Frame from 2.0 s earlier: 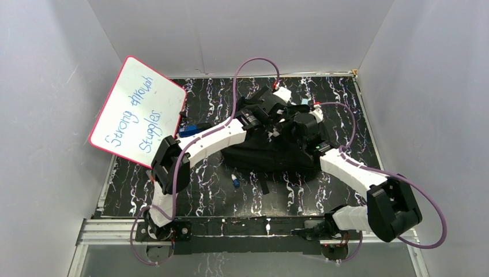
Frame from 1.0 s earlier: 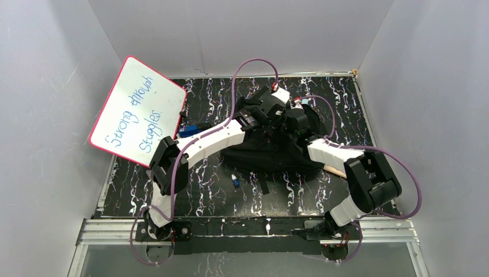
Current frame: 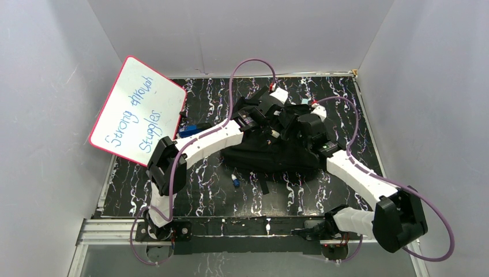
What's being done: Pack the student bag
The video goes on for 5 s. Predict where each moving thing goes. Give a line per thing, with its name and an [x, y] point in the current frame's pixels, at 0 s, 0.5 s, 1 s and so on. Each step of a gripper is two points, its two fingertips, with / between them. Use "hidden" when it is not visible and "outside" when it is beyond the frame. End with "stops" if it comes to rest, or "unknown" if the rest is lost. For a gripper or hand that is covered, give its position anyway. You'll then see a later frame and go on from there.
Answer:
yellow highlighter: [274, 133] [274, 133] [274, 133] [271, 132] [268, 131] [266, 131] [264, 130] stops
left gripper: [275, 123]/[278, 122] [274, 124]/[277, 123] [274, 125]/[277, 124] [266, 124]/[269, 123] [258, 123]/[261, 122] [252, 122]/[255, 121] [249, 122]/[252, 121] stops
right gripper: [285, 138]/[280, 130] [288, 137]/[283, 129] [290, 137]/[286, 129] [277, 157]/[273, 147] [258, 179]/[253, 167] [243, 191]/[238, 179] [235, 191]/[231, 179] [236, 190]/[232, 181] [236, 187]/[237, 179] [233, 183]/[235, 177] [231, 182]/[233, 176]

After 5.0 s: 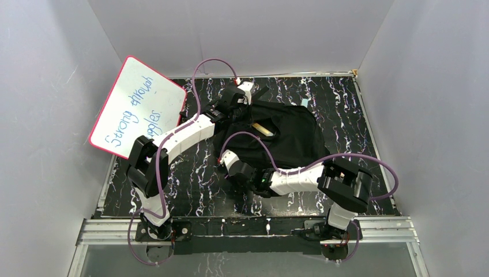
black backpack: [270, 138] [270, 138] [270, 138] [270, 138] [270, 138] [270, 138] [270, 138] [270, 138] [270, 138] [268, 131] [267, 121]
small blue bottle with white cap: hidden [246, 165] [280, 134] [270, 126] [264, 128] [261, 132] [260, 133] [260, 134] [260, 134] [256, 128] [251, 121]
yellow highlighter: [262, 129] [262, 129] [262, 129] [261, 130] [262, 130] [263, 130] [263, 130] [262, 131] [262, 131] [259, 124] [256, 116]
left gripper: [247, 122]/[250, 121] [247, 122]/[250, 121] [247, 122]/[250, 121] [247, 122]/[250, 121] [247, 122]/[250, 121] [247, 122]/[250, 121] [247, 122]/[250, 121] [247, 122]/[250, 121] [247, 122]/[250, 121] [246, 115]/[249, 114] [244, 107]/[247, 106]
right gripper: [231, 182]/[233, 176] [245, 170]/[250, 164] [277, 139]/[283, 135] [269, 131]/[272, 125] [278, 131]/[279, 123] [292, 131]/[290, 122] [302, 136]/[302, 124] [310, 142]/[313, 129] [305, 140]/[309, 127] [303, 125]/[304, 116] [301, 107]/[300, 102]

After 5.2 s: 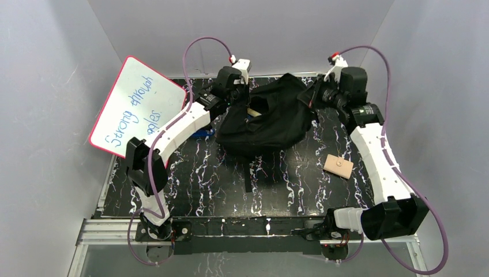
black backpack: [266, 117] [262, 117] [257, 117] [253, 116] [256, 124] [260, 131] stops
left gripper: [244, 104]/[247, 103] [241, 101]/[244, 101] [238, 98]/[241, 98] [235, 96]/[238, 95] [241, 107]/[244, 106] [247, 118]/[250, 117] [249, 122]/[252, 121] [247, 120]/[251, 120] [246, 120]/[250, 119] [247, 124]/[251, 124] [247, 125]/[252, 124]
right gripper: [300, 100]/[298, 96] [296, 100]/[293, 97] [291, 100]/[289, 97] [287, 100]/[284, 97] [285, 111]/[281, 108] [283, 123]/[277, 119] [279, 128]/[273, 124] [274, 127]/[270, 124] [270, 126]/[267, 123] [268, 123]/[265, 120] [270, 121]/[266, 118]

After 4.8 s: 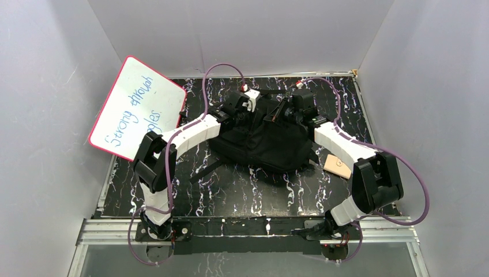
black backpack: [261, 135] [261, 135] [261, 134] [261, 133] [266, 132] [274, 134] stops
left gripper: [248, 127]/[252, 126] [245, 121]/[251, 120] [228, 114]/[236, 114] [221, 122]/[226, 121] [223, 133]/[228, 132] [236, 149]/[239, 148] [244, 160]/[249, 159] [244, 137]/[252, 135] [250, 143]/[256, 140] [255, 149]/[261, 145] [264, 148]/[271, 145]
right gripper: [267, 121]/[264, 119] [275, 120]/[268, 116] [296, 135]/[289, 126] [304, 156]/[299, 149] [312, 148]/[309, 144] [312, 131]/[309, 127] [305, 114]/[302, 110] [310, 119]/[304, 110] [306, 132]/[299, 124] [302, 144]/[295, 138] [302, 148]/[295, 142]

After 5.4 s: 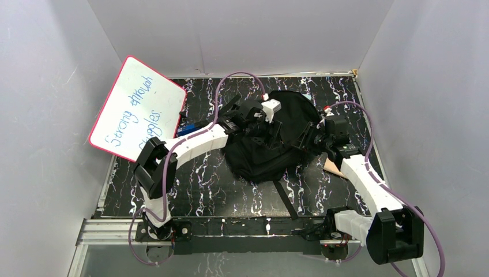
black backpack: [274, 136] [274, 136] [274, 136] [274, 136] [274, 136] [274, 136] [273, 136] [272, 136] [270, 135] [269, 137] [262, 132]
left gripper: [270, 148]/[279, 145] [271, 149]/[279, 146] [273, 149]/[280, 147] [275, 151]/[281, 148] [277, 146]/[282, 144] [279, 141]/[282, 139] [273, 131]/[276, 130] [263, 117]/[266, 117] [255, 109]/[258, 108] [251, 114]/[254, 113] [236, 110]/[239, 109]
right gripper: [302, 150]/[295, 145] [303, 153]/[296, 147] [304, 156]/[298, 149] [305, 158]/[299, 151] [302, 159]/[297, 152] [300, 160]/[297, 155] [301, 160]/[299, 156] [302, 160]/[299, 156] [302, 159]/[300, 156] [302, 159]/[300, 155] [307, 152]/[300, 144]

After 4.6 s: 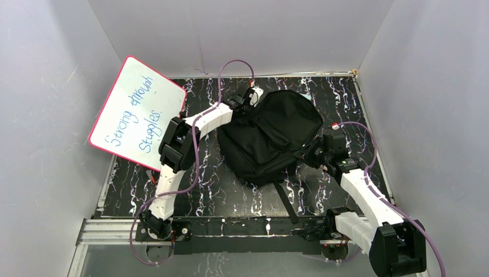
black backpack: [269, 137] [261, 132] [261, 132] [261, 132] [261, 132] [261, 132] [261, 132] [261, 132] [261, 132] [261, 132] [256, 124]
left gripper: [250, 116]/[253, 116] [237, 110]/[240, 110] [242, 114]/[245, 113] [241, 112]/[245, 111] [241, 112]/[245, 111] [242, 112]/[245, 111] [239, 112]/[243, 111] [230, 114]/[236, 113] [222, 116]/[230, 114] stops
right gripper: [302, 159]/[300, 155] [302, 147]/[295, 139] [279, 131]/[275, 121] [265, 133]/[259, 123] [262, 134]/[258, 127] [266, 133]/[263, 128] [277, 131]/[273, 126] [293, 127]/[287, 121] [310, 124]/[301, 117] [307, 119]/[303, 115] [288, 100]/[285, 96]

